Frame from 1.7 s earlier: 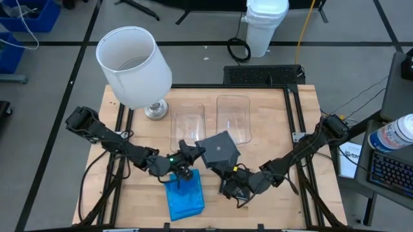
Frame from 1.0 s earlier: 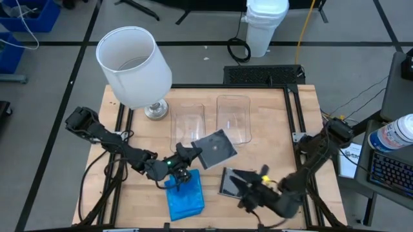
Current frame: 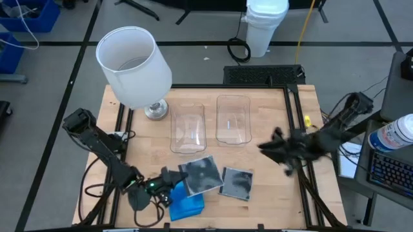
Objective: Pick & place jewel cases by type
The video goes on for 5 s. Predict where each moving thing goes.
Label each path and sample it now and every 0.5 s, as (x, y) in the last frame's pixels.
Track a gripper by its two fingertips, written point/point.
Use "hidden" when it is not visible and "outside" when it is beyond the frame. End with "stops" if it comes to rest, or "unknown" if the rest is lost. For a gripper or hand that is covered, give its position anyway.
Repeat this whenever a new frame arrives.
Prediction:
gray CD jewel case: (201, 175) (199, 177) (197, 179) (196, 179) (196, 177) (196, 176) (196, 175) (206, 154) (216, 133) (226, 116) (232, 119)
robot's left gripper: (190, 174)/(189, 174) (187, 171)/(187, 172) (186, 177)/(186, 177) (188, 177)/(187, 177) (186, 174)/(186, 175) (186, 174)/(186, 174) (179, 165)/(179, 166) (172, 175)/(173, 181) (171, 179)/(171, 184) (172, 184)/(172, 185) (172, 184)/(172, 187)
robot's right gripper: (256, 150)/(255, 146) (232, 157)/(231, 155) (222, 165)/(221, 163) (209, 171)/(208, 170) (201, 175)/(200, 173) (201, 175)/(201, 175) (201, 175)/(201, 174) (205, 173)/(205, 173) (220, 138)/(220, 137) (233, 117)/(233, 117) (235, 120)/(235, 120)

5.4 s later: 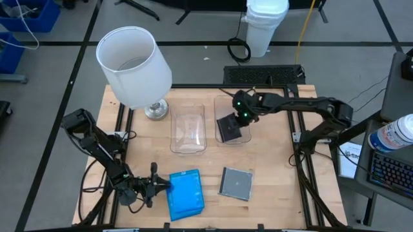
robot's right gripper: (232, 127)/(232, 127) (232, 126)/(233, 126) (236, 126)/(240, 124) (234, 131)/(240, 127) (235, 132)/(240, 126) (228, 127)/(235, 124) (232, 123)/(239, 120) (233, 127)/(238, 121) (237, 127)/(237, 126) stops

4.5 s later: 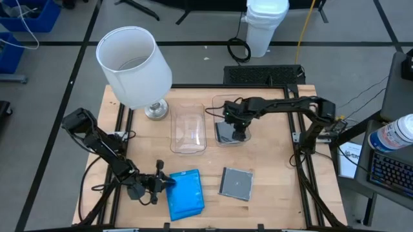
robot's left gripper: (176, 182)/(176, 184) (175, 183)/(175, 186) (175, 182)/(174, 184) (178, 173)/(177, 176) (179, 172)/(178, 175) (180, 170)/(180, 172) (179, 170)/(179, 172) (179, 171)/(179, 173) (179, 171)/(179, 173) (176, 180)/(176, 183) (165, 193)/(165, 196)
robot's right gripper: (238, 127)/(238, 127) (238, 128)/(238, 128) (229, 116)/(229, 115) (236, 116)/(236, 108) (240, 117)/(240, 110) (240, 118)/(241, 111) (238, 121)/(237, 113) (230, 117)/(230, 109) (217, 135)/(217, 134) (213, 193)/(213, 193) (213, 203)/(213, 203)

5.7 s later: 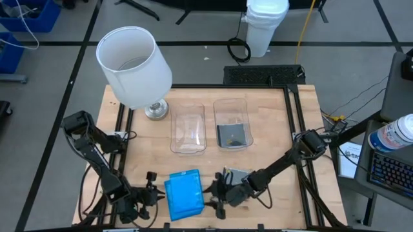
blue disc case: (185, 191) (185, 191) (185, 191) (188, 191) (190, 191) (191, 191) (192, 190) (197, 188) (193, 190) (190, 162) (186, 126)
robot's left gripper: (166, 194)/(166, 197) (167, 193)/(166, 196) (171, 192)/(170, 195) (174, 188)/(173, 191) (175, 188)/(174, 190) (176, 189)/(175, 192) (178, 188)/(177, 190) (182, 189)/(181, 192) (177, 193)/(176, 196) (176, 194)/(176, 196) (165, 200)/(164, 203)
robot's right gripper: (201, 203)/(202, 193) (198, 194)/(202, 186) (199, 189)/(203, 182) (200, 191)/(204, 184) (202, 189)/(207, 183) (202, 189)/(206, 183) (201, 188)/(205, 183) (200, 187)/(202, 183) (198, 188)/(198, 188) (193, 161)/(193, 160) (190, 121)/(191, 121)

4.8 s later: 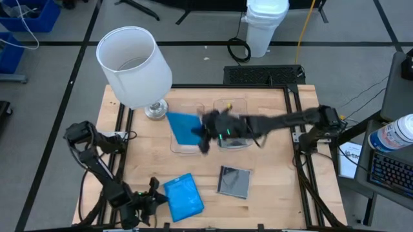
blue disc case: (186, 128) (186, 124) (188, 126) (191, 126) (189, 127) (187, 129) (187, 131) (190, 135) stops
robot's left gripper: (168, 199)/(167, 201) (163, 198)/(163, 201) (163, 197)/(162, 199) (163, 196)/(162, 199) (163, 196)/(162, 199) (163, 196)/(162, 198) (163, 196)/(162, 199) (163, 196)/(163, 199) (174, 193)/(174, 196) (181, 195)/(181, 198) (178, 197)/(178, 200)
robot's right gripper: (191, 130)/(191, 130) (188, 122)/(189, 122) (190, 125)/(190, 125) (191, 120)/(191, 120) (190, 126)/(190, 126) (185, 128)/(189, 127) (189, 130)/(193, 127) (197, 125)/(201, 121) (218, 141)/(217, 133) (231, 148)/(229, 140) (229, 148)/(229, 143)

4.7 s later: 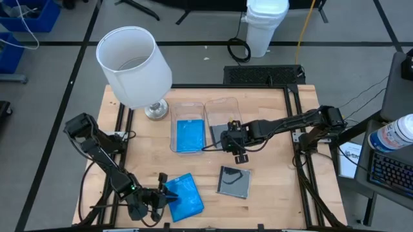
robot's left gripper: (179, 196)/(179, 199) (179, 197)/(178, 200) (179, 197)/(178, 200) (178, 198)/(178, 201) (178, 198)/(177, 201) (180, 191)/(180, 194) (191, 180)/(191, 182) (208, 187)/(207, 189) (215, 191)/(214, 193) (217, 185)/(217, 188) (217, 194)/(215, 196)
robot's right gripper: (231, 148)/(229, 141) (231, 147)/(231, 145) (232, 146)/(232, 146) (231, 151)/(231, 147) (230, 150)/(231, 142) (226, 168)/(226, 167) (229, 162)/(229, 162) (234, 176)/(234, 176) (259, 165)/(259, 165) (260, 174)/(260, 174) (256, 175)/(256, 171)

